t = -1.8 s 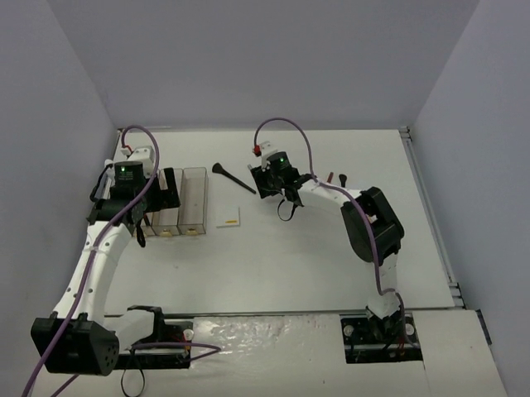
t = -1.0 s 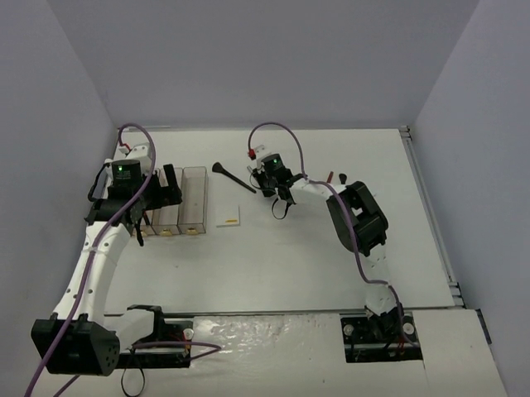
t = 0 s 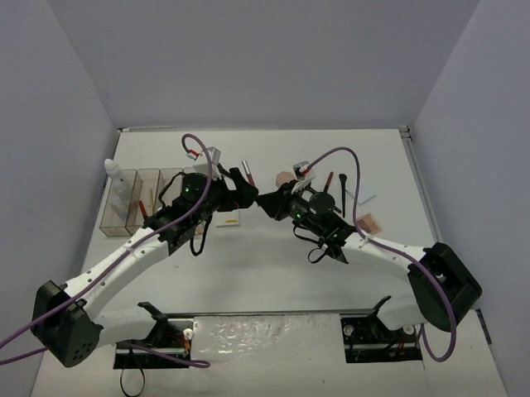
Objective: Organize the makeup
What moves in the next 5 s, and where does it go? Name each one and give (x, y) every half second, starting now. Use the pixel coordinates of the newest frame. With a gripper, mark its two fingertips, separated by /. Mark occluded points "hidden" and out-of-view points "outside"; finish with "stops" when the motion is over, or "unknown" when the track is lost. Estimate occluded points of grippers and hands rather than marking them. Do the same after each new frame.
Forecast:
red lip gloss with silver cap: (250, 178) (252, 179) (221, 184) (151, 197) (139, 207) (139, 208) hidden hidden hidden (139, 208) (139, 208)
dark red lip gloss tube: (328, 184) (328, 184) (328, 184) hidden hidden hidden hidden hidden (321, 168) (271, 192) (265, 195)
robot's left gripper: (235, 193)/(258, 191) (254, 187)/(260, 186) (245, 192)/(247, 191) (144, 181)/(146, 181) (134, 199)/(147, 199) (136, 178)/(163, 175) (166, 202)/(192, 202) (162, 197)/(187, 194) (183, 194)/(208, 193) (235, 194)/(259, 197) (248, 188)/(268, 188)
robot's right gripper: (256, 198)/(257, 198) (256, 199)/(257, 199) (253, 207)/(268, 201) (280, 204)/(305, 195) (293, 203)/(320, 196) (318, 191)/(343, 191) (324, 179)/(336, 181) (323, 183)/(326, 184) (318, 174)/(319, 174) (268, 199)/(269, 199) (263, 199)/(264, 198)

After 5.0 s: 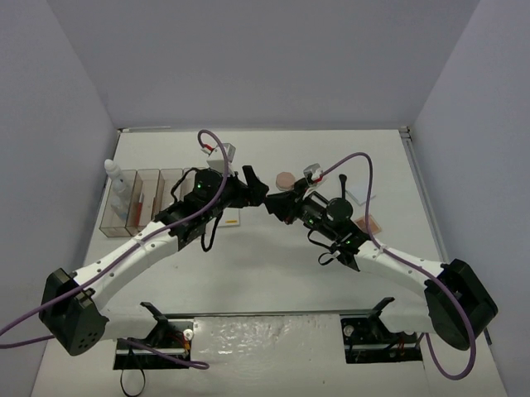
dark red lip gloss tube: (265, 195) (261, 189) hidden (138, 199) (142, 209) hidden (142, 209) stops
robot's left gripper: (247, 187)/(268, 188) (264, 186)/(265, 186) (177, 179)/(180, 179) (134, 194)/(136, 194) (129, 188)/(150, 184) (198, 183)/(226, 185) (228, 204)/(254, 207) (223, 214)/(249, 216) (220, 216)/(246, 217) (240, 218)/(266, 220) (220, 213)/(247, 212)
robot's right gripper: (264, 199)/(265, 198) (258, 205)/(269, 196) (268, 207)/(291, 194) (277, 208)/(302, 195) (276, 211)/(300, 198) (282, 209)/(308, 197) (289, 209)/(315, 199) (290, 213)/(316, 203) stops

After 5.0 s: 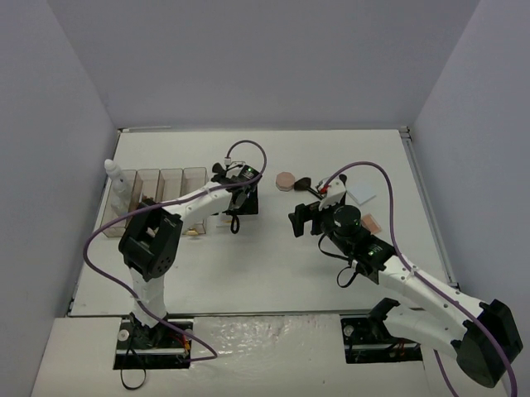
robot's left gripper: (221, 213)/(248, 212) (219, 218)/(245, 216) (219, 217)/(245, 214) (225, 217)/(251, 214) (223, 218)/(248, 215) (220, 220)/(245, 216) (222, 218)/(242, 215) (160, 176)/(182, 173) (154, 185)/(174, 188) (155, 185)/(176, 189) (156, 176)/(181, 180)

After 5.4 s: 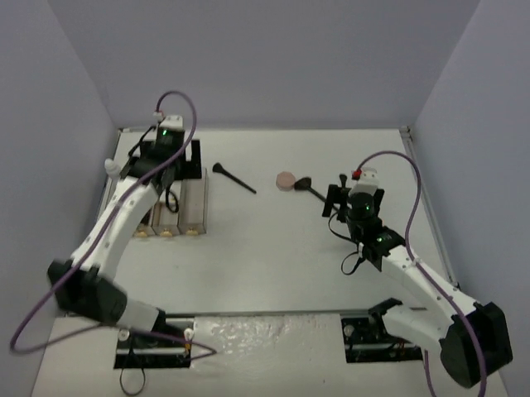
peach eyeshadow palette: hidden (368, 224) (363, 222) (338, 210) (298, 193) (275, 191) (271, 191) (269, 190) (266, 193) hidden hidden
robot's left gripper: (160, 172)/(192, 171) (166, 214)/(197, 213) (167, 213)/(197, 211) (179, 213)/(207, 212) (233, 207)/(258, 210) (250, 198)/(270, 200) (261, 204)/(272, 206) (264, 199)/(273, 200) (267, 199)/(269, 200) (234, 201)/(236, 201) (164, 195)/(166, 195)
robot's right gripper: (328, 201)/(357, 203) (363, 210)/(386, 226) (359, 216)/(377, 231) (354, 211)/(368, 222) (289, 187)/(302, 189) (267, 187)/(277, 188) (265, 187)/(274, 189) (264, 187)/(273, 188) (262, 189)/(271, 191) (289, 176)/(313, 177) (313, 180)/(340, 181)

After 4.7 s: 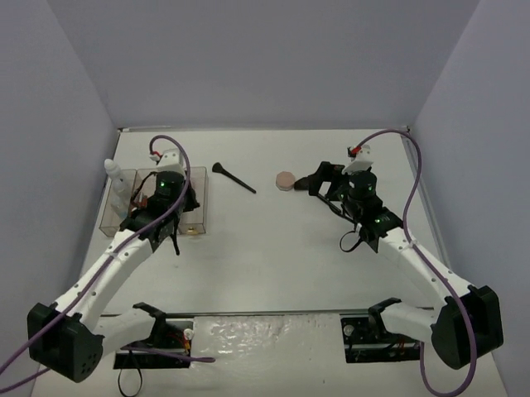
pale blue square compact: hidden hidden hidden hidden (361, 193) (361, 193) (358, 192) (330, 189) (291, 186) (283, 184) (274, 184)
robot's left gripper: (192, 193)/(193, 193) (168, 204)/(170, 203) (157, 200)/(179, 195) (172, 203)/(200, 205) (169, 215)/(198, 217) (169, 215)/(198, 216) (181, 213)/(209, 215) (234, 213)/(258, 218) (261, 198)/(286, 204) (268, 198)/(288, 202) (271, 194)/(282, 197)
robot's right gripper: (309, 177)/(336, 179) (314, 182)/(342, 183) (321, 183)/(349, 185) (350, 189)/(375, 200) (350, 178)/(371, 192) (353, 187)/(372, 199) (352, 192)/(368, 203) (313, 175)/(330, 181) (283, 182)/(296, 186) (273, 181)/(284, 186) (268, 183)/(276, 190)

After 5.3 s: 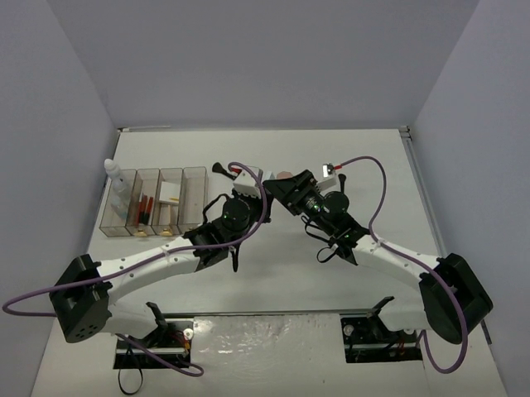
pale blue square compact: (267, 185) (258, 192) hidden (163, 187) (168, 192) (170, 194) (170, 194) (170, 194) hidden hidden hidden
round pink powder compact: (285, 181) (285, 181) (285, 181) (285, 181) (285, 181) (285, 181) (285, 181) (281, 184) (267, 195) (253, 205) (245, 211)
robot's left gripper: (273, 196)/(274, 196) (262, 201)/(263, 202) (207, 194)/(209, 194) (159, 188)/(161, 188) (157, 188)/(175, 186) (139, 174)/(170, 169) (138, 209)/(169, 206) (141, 210)/(173, 207) (148, 210)/(178, 207) (198, 192)/(221, 193) (229, 198)/(250, 198)
robot's right gripper: (264, 185)/(271, 193) (260, 184)/(273, 194) (305, 174)/(325, 184) (304, 189)/(326, 193) (305, 191)/(327, 193) (284, 186)/(309, 184) (278, 185)/(302, 178) (272, 182)/(292, 173) (274, 189)/(287, 183) (247, 205)/(257, 190) (246, 219)/(254, 200)

